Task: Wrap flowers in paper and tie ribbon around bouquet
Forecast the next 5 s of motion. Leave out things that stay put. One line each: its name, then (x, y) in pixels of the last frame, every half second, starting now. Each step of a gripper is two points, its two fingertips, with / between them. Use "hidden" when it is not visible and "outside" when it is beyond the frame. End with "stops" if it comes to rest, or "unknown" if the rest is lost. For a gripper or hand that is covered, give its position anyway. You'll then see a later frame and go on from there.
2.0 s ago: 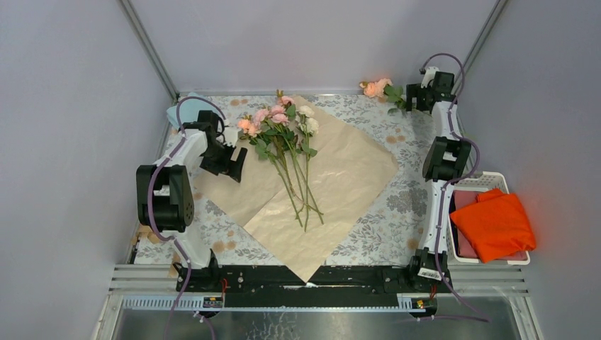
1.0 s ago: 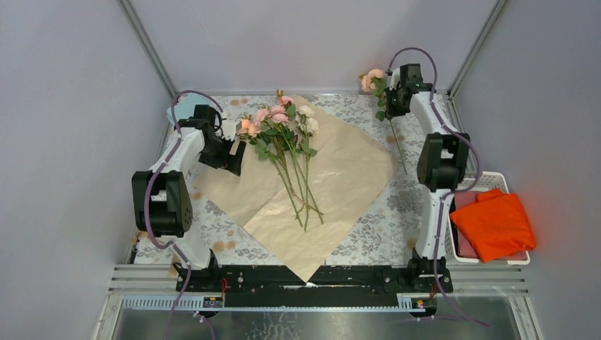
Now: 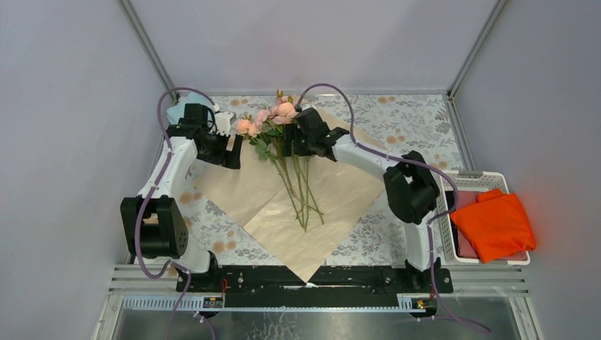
peach rose stem: (291, 139) (297, 139) (303, 138) (314, 140) (320, 140) stops
bunch of pink and white roses: (285, 148) (293, 148) (301, 147) (311, 148) stops
tan and peach wrapping paper: (300, 185) (304, 183) (308, 182) (318, 182) (324, 183) stops
robot's left gripper: (217, 160)/(240, 166) (240, 140)/(250, 142) (262, 139)/(271, 143) (272, 132)/(286, 139) (281, 153)/(289, 180) (292, 221)/(285, 248) (303, 213)/(295, 238) (299, 223)/(299, 223) (303, 224)/(294, 247) (283, 206)/(272, 228) (283, 202)/(277, 219)
robot's right gripper: (283, 150)/(303, 148) (352, 116)/(363, 118) (357, 129)/(370, 131) (366, 137)/(370, 138) (376, 124)/(395, 128) (324, 202)/(336, 201) (326, 214)/(334, 214) (325, 212)/(333, 211) (330, 196)/(340, 195) (330, 202)/(339, 201) (330, 204)/(339, 203)

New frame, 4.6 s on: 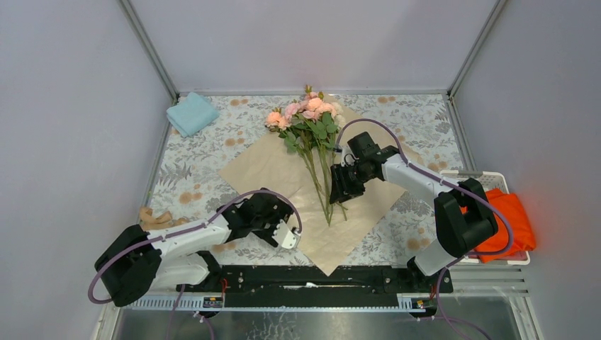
bunch of pink and white roses: (311, 145) (311, 145) (311, 143) (313, 142) (313, 142) (312, 140) (311, 139) (306, 135) stops
tan and peach wrapping paper: (323, 179) (323, 179) (324, 175) (328, 166) (327, 164) (329, 161) (325, 161) (314, 161) (314, 160) (314, 158) (316, 156)
robot's left gripper: (283, 204)/(272, 226) (282, 209)/(279, 217) (282, 208)/(282, 208) (283, 207)/(283, 207) (281, 207)/(281, 207) (289, 189)/(290, 214) (309, 207)/(309, 208) (294, 186)/(294, 186) (288, 187)/(288, 187) (278, 176)/(289, 185) (269, 196)/(276, 204)
robot's right gripper: (330, 202)/(339, 201) (330, 205)/(339, 204) (330, 200)/(342, 193) (350, 243)/(349, 215) (348, 238)/(348, 229) (332, 211)/(332, 211) (335, 218)/(334, 216) (324, 193)/(335, 178) (315, 227)/(324, 210) (318, 208)/(318, 208) (327, 203)/(327, 203)

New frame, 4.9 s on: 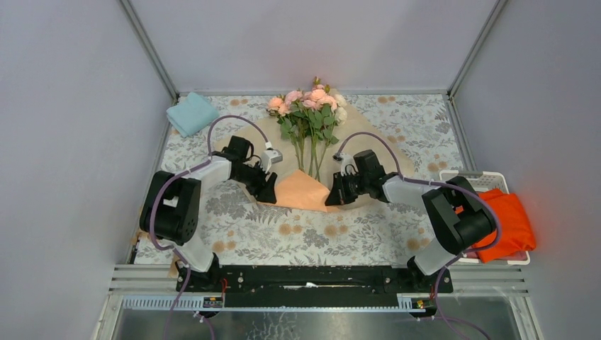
robot's left gripper: (270, 194)/(277, 202) (275, 206)/(275, 207) (270, 197)/(278, 203) (300, 189)/(302, 192) (297, 197)/(299, 200) (297, 198)/(298, 201) (296, 198)/(298, 200) (297, 197)/(299, 200) (297, 197)/(299, 200) (285, 203)/(288, 208) (263, 201)/(265, 206)
robot's right gripper: (326, 204)/(326, 204) (336, 202)/(336, 202) (339, 201)/(339, 201) (339, 200)/(339, 200) (340, 200)/(342, 200) (329, 190)/(329, 190) (332, 207)/(332, 207) (370, 204)/(370, 204) (336, 183)/(336, 183) (342, 204)/(342, 204) (343, 204)/(343, 204)

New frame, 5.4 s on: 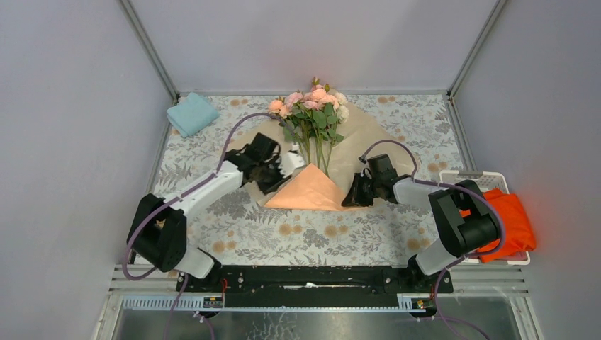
robot's left gripper: (276, 187)/(278, 192) (317, 192)/(320, 196) (321, 190)/(324, 193) (321, 190)/(325, 194) (321, 190)/(325, 194) (329, 187)/(334, 193) (335, 190)/(339, 197) stops
robot's right gripper: (343, 204)/(343, 204) (345, 205)/(345, 205) (353, 205)/(353, 205) (358, 209)/(370, 216) (353, 207)/(360, 216) (359, 209)/(359, 209) (360, 208)/(364, 212) (361, 202)/(371, 214) (358, 195)/(369, 207) (351, 193)/(362, 203) (352, 204)/(363, 214)

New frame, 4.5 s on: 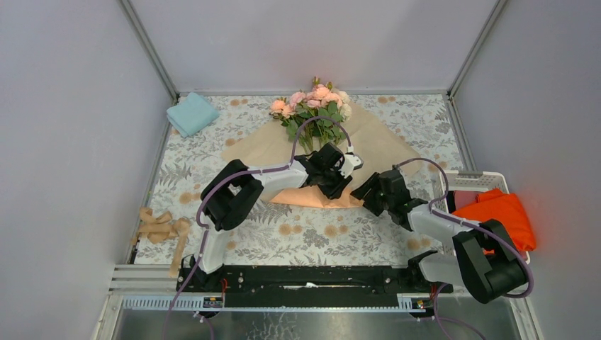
tan and peach wrapping paper: (322, 154) (322, 154) (322, 154) (323, 154) (324, 155) (324, 156) (318, 155) (311, 154) (306, 154) stops
robot's left gripper: (334, 190)/(339, 197) (335, 190)/(340, 196) (335, 190)/(340, 196) (336, 189)/(341, 196) (335, 187)/(342, 197) (325, 179)/(334, 189) (325, 179)/(334, 188) (324, 178)/(333, 186) (303, 166)/(317, 171) (325, 118)/(342, 129) (354, 131)/(371, 149)
robot's right gripper: (351, 193)/(362, 203) (352, 204)/(363, 214) (352, 200)/(356, 204) (359, 201)/(359, 201) (362, 201)/(362, 201) (368, 196)/(368, 196) (347, 191)/(347, 191) (334, 195)/(334, 195) (331, 200)/(331, 200) stops

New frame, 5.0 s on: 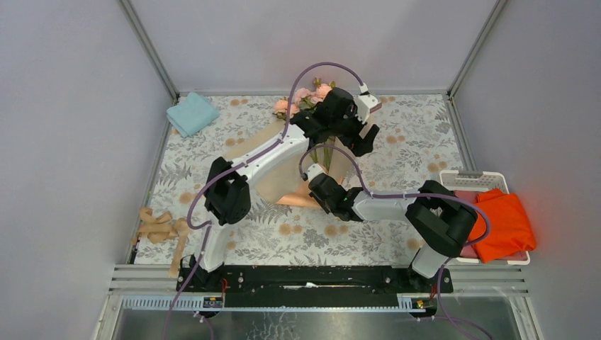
robot's left gripper: (354, 130)/(371, 148) (350, 135)/(354, 139) (316, 138)/(316, 138) (298, 158)/(298, 158) stops
robot's right gripper: (327, 199)/(327, 199) (327, 199)/(327, 199) (327, 199)/(329, 197) (321, 211)/(331, 197) (317, 192)/(319, 190) (333, 214)/(333, 214) (323, 191)/(323, 191) (336, 210)/(336, 210) (328, 157)/(328, 157) (358, 155)/(358, 155) (352, 168)/(359, 174)

